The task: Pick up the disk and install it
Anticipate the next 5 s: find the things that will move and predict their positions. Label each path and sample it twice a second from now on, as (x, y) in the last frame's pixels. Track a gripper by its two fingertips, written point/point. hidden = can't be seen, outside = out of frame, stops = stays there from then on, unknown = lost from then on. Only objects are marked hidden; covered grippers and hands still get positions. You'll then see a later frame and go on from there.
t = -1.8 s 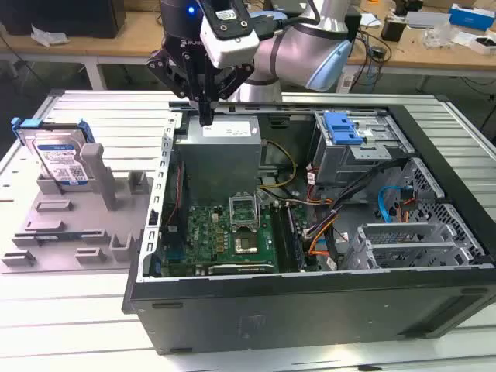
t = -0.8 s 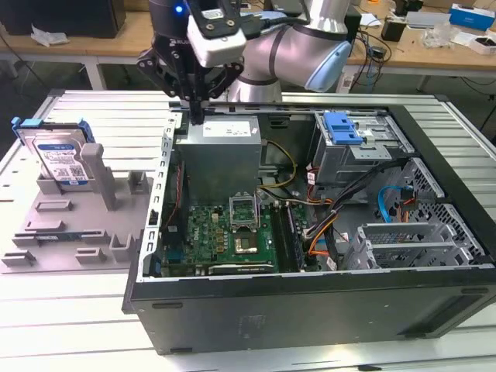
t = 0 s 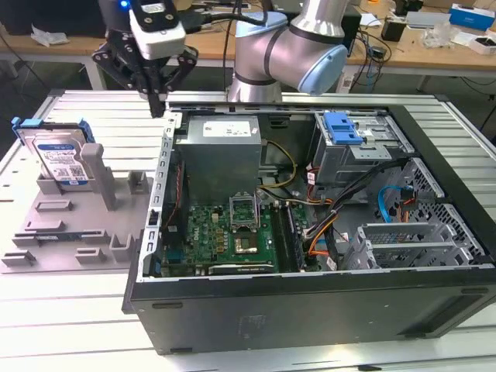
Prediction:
gripper: (164, 116)/(164, 116) (142, 111)/(142, 111) (126, 108)/(125, 108) (99, 103)/(98, 103) (83, 101)/(83, 101) (71, 101)/(70, 101) stops

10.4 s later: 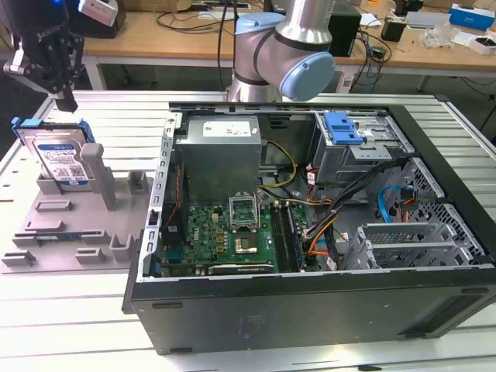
gripper: (67, 110)/(67, 111) (70, 109)/(66, 114) (73, 106)/(64, 118) (74, 102)/(65, 116) (72, 100)/(63, 113) (62, 99)/(53, 111) (49, 100)/(39, 113) (46, 102)/(37, 115) (38, 105)/(29, 117) (34, 109)/(26, 122) (35, 111)/(26, 124)

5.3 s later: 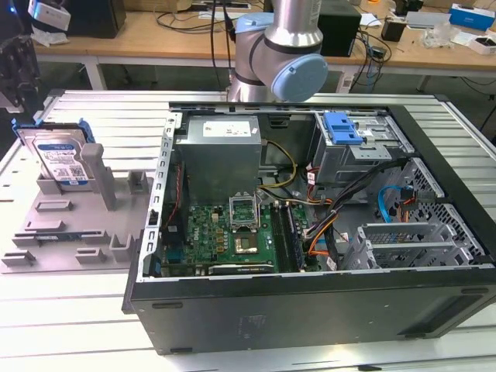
gripper: (35, 111)/(27, 125) (36, 113)/(27, 126) (38, 117)/(29, 130) (38, 119)/(30, 132) (38, 122)/(30, 135) (39, 123)/(31, 137) (40, 125)/(31, 139) (40, 127)/(32, 141) stops

